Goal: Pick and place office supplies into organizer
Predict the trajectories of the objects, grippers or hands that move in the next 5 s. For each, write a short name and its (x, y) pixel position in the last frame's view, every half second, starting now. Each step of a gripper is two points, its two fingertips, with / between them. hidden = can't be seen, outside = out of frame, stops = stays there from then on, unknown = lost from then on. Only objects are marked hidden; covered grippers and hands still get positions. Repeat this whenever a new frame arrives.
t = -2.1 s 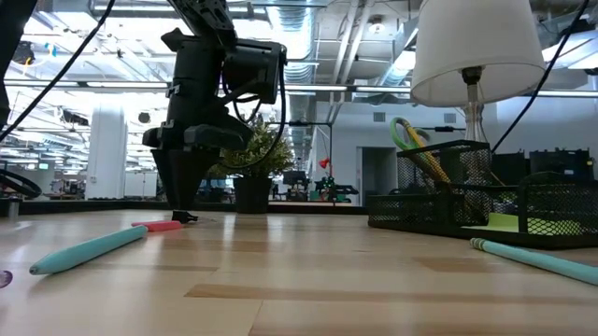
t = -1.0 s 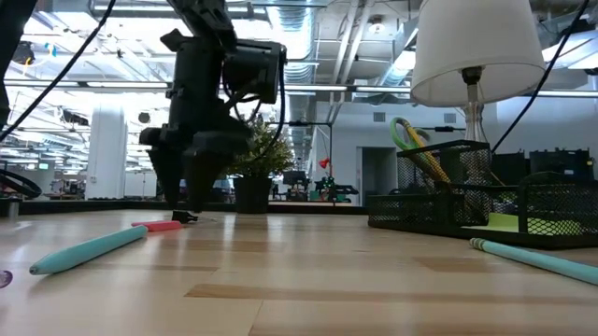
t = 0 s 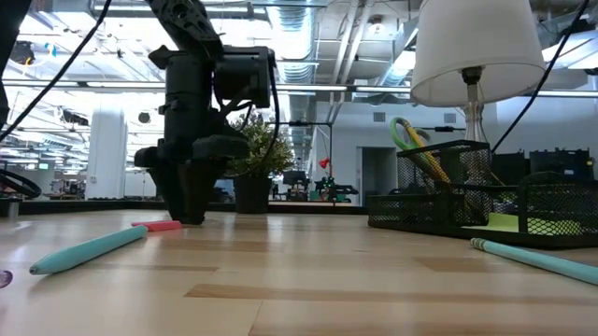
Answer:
black binder clip: (190, 218) (205, 213) (284, 175) (382, 108) (397, 144) (413, 180) (425, 209) stops
robot's left gripper: (174, 232)/(191, 235) (181, 234)/(194, 236) (290, 179)/(302, 174) (372, 133)/(384, 122) (408, 173)/(424, 164) (400, 189)/(424, 176) (401, 161)/(419, 148) (367, 128)/(373, 122) (343, 106)/(347, 100) (295, 44)/(297, 36) outside

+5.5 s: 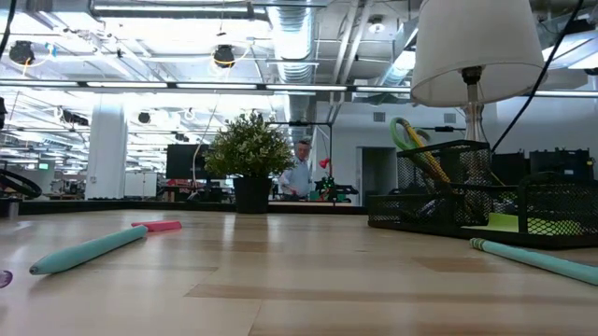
robot's right gripper: outside outside (490, 142)/(443, 147) (476, 171)/(420, 173) (475, 181)/(414, 184) (486, 178)/(425, 182) (490, 235)/(435, 233) (497, 265)/(444, 260) (491, 265)/(452, 263) (510, 269)/(472, 267) (514, 281)/(481, 279)

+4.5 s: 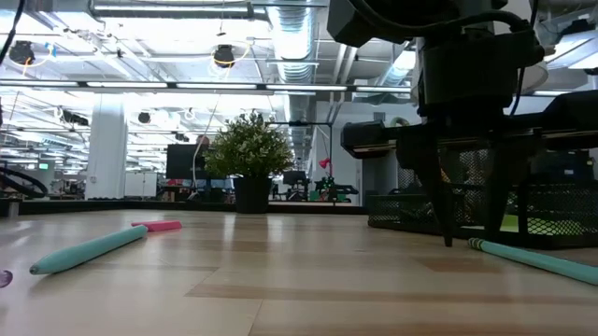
black binder clip: (425, 209) (425, 209) hidden hidden (425, 209) (425, 209) (426, 209) (443, 210) (443, 210) hidden hidden
teal pencil: (539, 260) (538, 260) (441, 250) (278, 233) (247, 249) (258, 267) (287, 288) (301, 278) (289, 279) (296, 279) (296, 279)
black mesh desk organizer: (484, 203) (484, 203) (484, 203) (484, 203) (484, 203) (484, 203) (485, 203) (499, 203) stops
robot's left gripper: outside outside outside outside (227, 24)/outside (249, 182)/(321, 159) (223, 285)/(295, 308) (222, 322)/outside outside outside outside
robot's right gripper: (510, 269)/(472, 267) (514, 281)/(481, 279) (494, 280)/(491, 280) (419, 259)/(418, 259) (393, 244)/(393, 244) (387, 241)/(387, 242) (400, 249)/(384, 247) (495, 183)/(466, 195) (485, 242)/(432, 237) (529, 268)/(473, 261) (508, 278)/(469, 271)

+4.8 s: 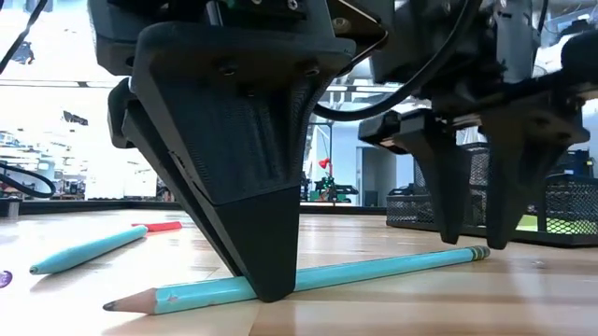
teal pencil: (296, 279) (296, 279) (291, 280) (262, 279) (248, 282) (302, 228) hidden (376, 80) (391, 87) (415, 99) (432, 114)
robot's left gripper: outside outside outside (270, 312)/outside outside (297, 290)/(299, 290) (301, 113)/(301, 113) (344, 76)/(344, 76) (360, 81)/(360, 81) (390, 93)/(389, 94) (414, 103)/(413, 103)
robot's right gripper: (497, 264)/(456, 258) (511, 281)/(472, 274) (488, 278)/(483, 277) (483, 278)/(483, 278) (491, 294)/(491, 294) (460, 155)/(459, 155) (473, 55)/(473, 55) outside (470, 4)/(470, 4) (461, 11)/(461, 11) (459, 9)/(459, 9)

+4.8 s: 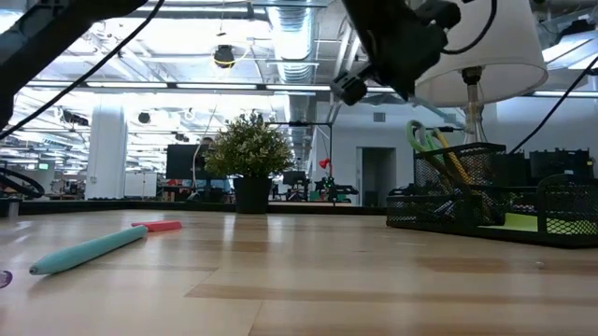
teal pencil: (430, 106) (435, 125) (441, 144) (448, 152) (452, 157) stops
robot's left gripper: (407, 95)/(407, 96) (411, 123)/(410, 124) (427, 119)/(422, 123) (430, 90)/(425, 97) (368, 47)/(375, 46) (253, 23)/(276, 6) outside outside (135, 54)/(163, 39) (136, 180)/(170, 172) (134, 223)/(170, 218)
robot's right gripper: (460, 11)/(460, 11) (459, 9)/(459, 9) (459, 9)/(459, 9) (459, 10)/(459, 10) (459, 8)/(459, 8) (424, 2)/(424, 16) outside/(380, 20) outside/(369, 7) outside outside/(364, 11) outside/(365, 12)

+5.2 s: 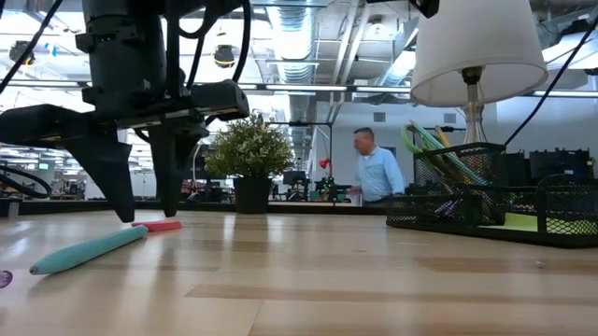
teal pen: (90, 250) (83, 252) (79, 253) (116, 240) (198, 192) (336, 98) (399, 113) (300, 211) (271, 231) stops
robot's left gripper: (135, 223)/(172, 218) (150, 220)/(168, 218) (137, 244)/(154, 242) (132, 245)/(135, 244) (284, 130)/(284, 130) (376, 32)/(376, 31) (399, 19)/(399, 19) (459, 36)/(459, 36) (437, 12)/(437, 12) (411, 2)/(412, 2) (448, 88)/(449, 87)
robot's right gripper: outside/(365, 12) outside/(365, 12) outside/(365, 12) outside/(365, 11) outside outside outside outside outside outside outside

